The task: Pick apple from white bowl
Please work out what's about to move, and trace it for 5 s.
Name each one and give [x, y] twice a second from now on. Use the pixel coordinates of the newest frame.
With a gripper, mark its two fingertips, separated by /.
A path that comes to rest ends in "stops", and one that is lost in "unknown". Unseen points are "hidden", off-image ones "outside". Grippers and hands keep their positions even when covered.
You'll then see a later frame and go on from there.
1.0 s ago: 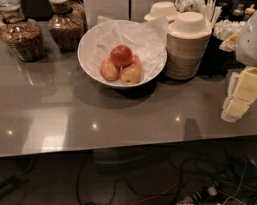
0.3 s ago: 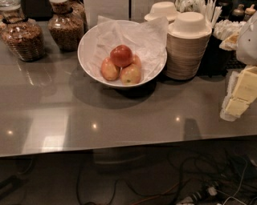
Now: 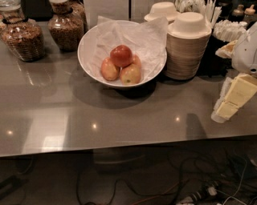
robot gripper with yellow fingers: [216, 119]/[217, 53] [187, 103]/[197, 48] [166, 82]/[179, 35] [148, 66]/[158, 20] [141, 61]/[150, 15] [135, 63]/[145, 17] [124, 66]/[134, 23] [120, 72]/[129, 31] [116, 75]/[126, 36] [112, 71]/[120, 41] [110, 65]/[117, 44]

